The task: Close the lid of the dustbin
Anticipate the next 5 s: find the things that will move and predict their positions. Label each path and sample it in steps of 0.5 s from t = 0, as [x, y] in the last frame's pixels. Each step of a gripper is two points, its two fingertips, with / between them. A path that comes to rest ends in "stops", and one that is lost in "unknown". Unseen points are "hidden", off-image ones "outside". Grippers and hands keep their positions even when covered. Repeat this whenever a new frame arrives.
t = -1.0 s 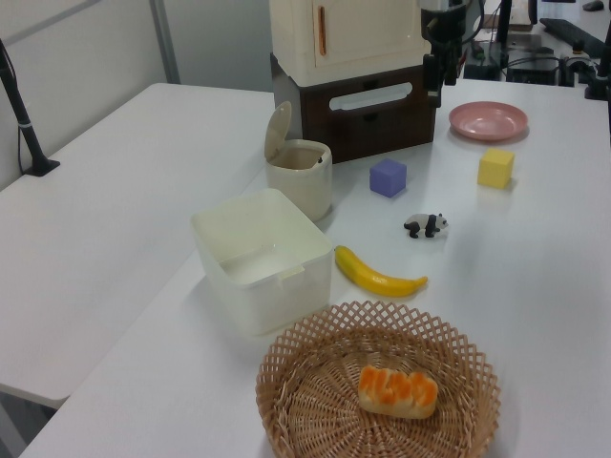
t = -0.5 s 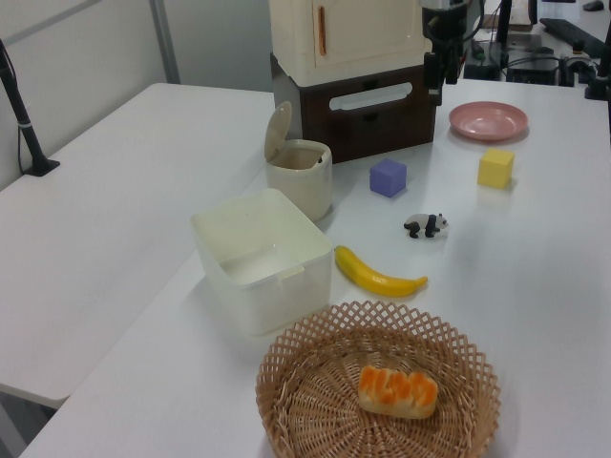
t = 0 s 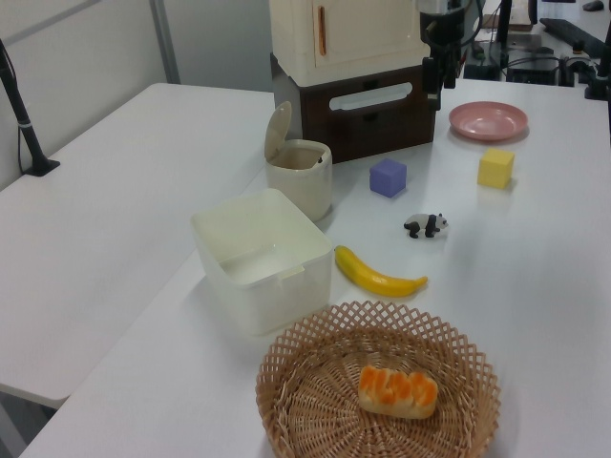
cream dustbin lid: [278, 131] [278, 131] [278, 131] [278, 131] [278, 131] [278, 131] [278, 131] [278, 131] [278, 131] [281, 132] [293, 143]
gripper: [451, 89]/[436, 109] [450, 90]/[436, 110] [450, 93]/[436, 114] [443, 92]/[429, 113] [439, 102]/[426, 124] [390, 100]/[382, 112] [322, 84]/[320, 86] [282, 73]/[278, 74] [268, 104]/[264, 105] [275, 112]/[272, 113] [299, 134]/[297, 136]

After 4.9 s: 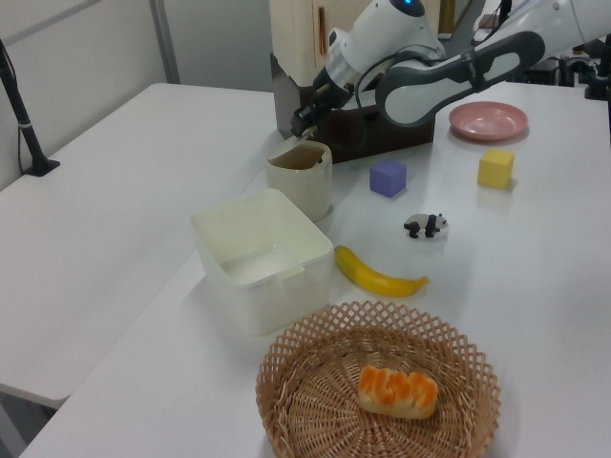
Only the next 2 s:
cream dustbin lid: [292, 142] [297, 152] [299, 156] stops
gripper: [297, 132]/[295, 134] [307, 153]/[305, 154] [306, 149]/[304, 150] [362, 106]/[357, 110] [440, 93]/[426, 109]

